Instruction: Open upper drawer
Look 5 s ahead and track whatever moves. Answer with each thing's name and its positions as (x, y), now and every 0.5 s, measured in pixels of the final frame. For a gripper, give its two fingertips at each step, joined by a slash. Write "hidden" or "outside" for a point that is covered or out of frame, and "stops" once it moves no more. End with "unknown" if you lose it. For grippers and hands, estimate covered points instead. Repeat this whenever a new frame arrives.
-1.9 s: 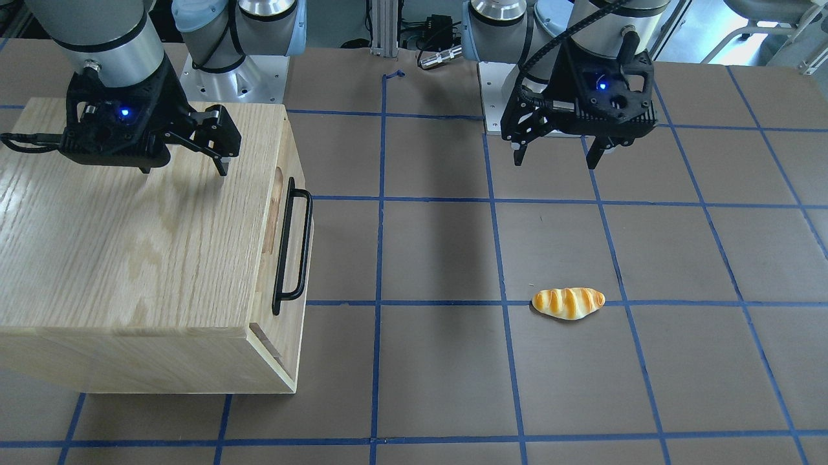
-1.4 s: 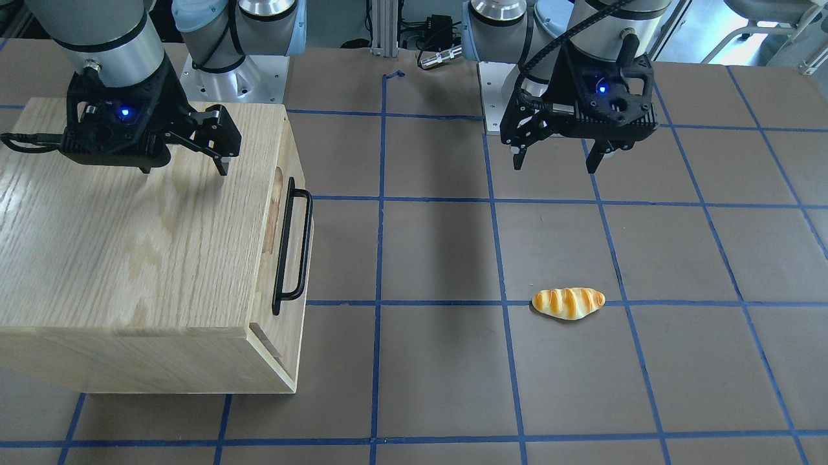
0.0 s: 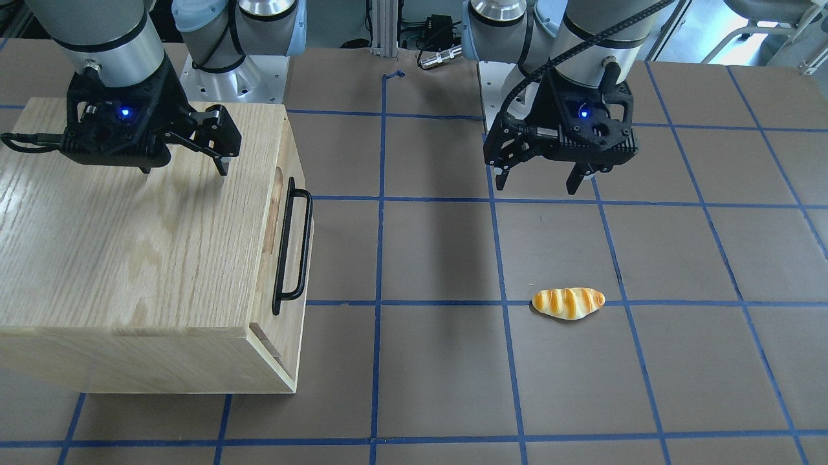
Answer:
wooden upper drawer with black handle: (185, 239) (185, 239) (185, 239) (185, 239) (185, 239) (185, 239) (186, 239) (189, 239) (200, 239) (213, 239) (239, 239)
robot's left gripper: (565, 190)/(500, 186) (464, 202)/(403, 192) (393, 233)/(333, 222) (370, 248)/(312, 241) (353, 241)/(296, 234) (353, 244)/(297, 237) (354, 245)/(298, 238) (358, 249)/(302, 241) (369, 252)/(313, 241) (385, 256)/(329, 246) (411, 262)/(355, 254)

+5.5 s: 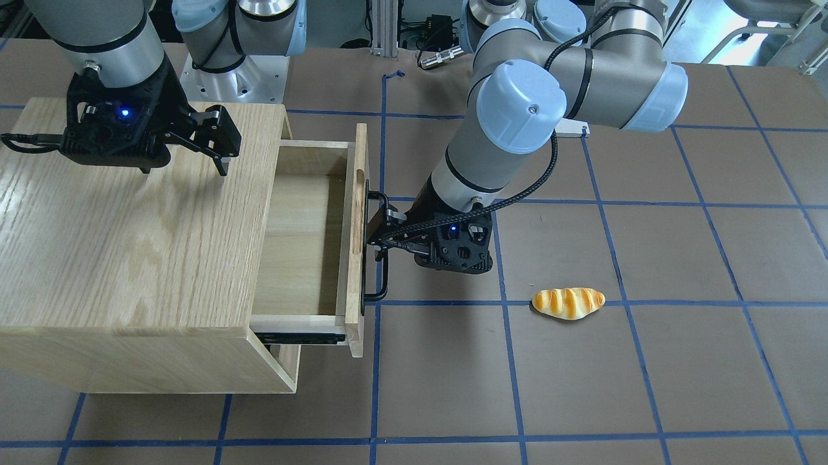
wooden upper drawer with black handle: (263, 239) (277, 239) (291, 239) (305, 239) (320, 239) (334, 239) (340, 239) stops
robot's left gripper: (434, 264)/(379, 257) (462, 258)/(408, 250) (467, 255)/(413, 248) (478, 256)/(424, 250) (486, 256)/(433, 250) (506, 255)/(452, 249) (524, 245)/(470, 240) (601, 192)/(539, 188) (627, 152)/(561, 148) (627, 155)/(560, 152) (628, 159)/(560, 156)

